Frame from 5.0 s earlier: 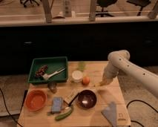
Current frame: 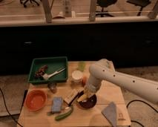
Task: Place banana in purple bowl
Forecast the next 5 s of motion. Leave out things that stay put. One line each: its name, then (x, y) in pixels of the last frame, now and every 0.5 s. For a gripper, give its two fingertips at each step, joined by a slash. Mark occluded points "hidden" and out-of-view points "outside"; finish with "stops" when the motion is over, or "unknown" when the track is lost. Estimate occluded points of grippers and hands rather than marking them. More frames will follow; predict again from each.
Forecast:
yellow banana: (85, 97) (84, 98) (84, 99) (84, 101) (83, 102) (83, 103) (83, 103) (84, 102) (86, 101) stops
robot's right gripper: (90, 99)/(84, 92) (89, 100)/(83, 92) (88, 100)/(83, 94) (87, 99)/(84, 95) (85, 100)/(83, 98) (86, 102)/(83, 98) (86, 102)/(83, 99) (91, 106)/(81, 93) (92, 106)/(81, 90) stops

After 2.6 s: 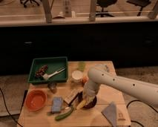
yellow banana: (83, 103) (83, 103) (85, 102) (86, 101) stops
robot's right gripper: (86, 102)/(83, 98) (87, 103)/(82, 98) (92, 106)/(81, 92) (92, 106)/(81, 90) stops

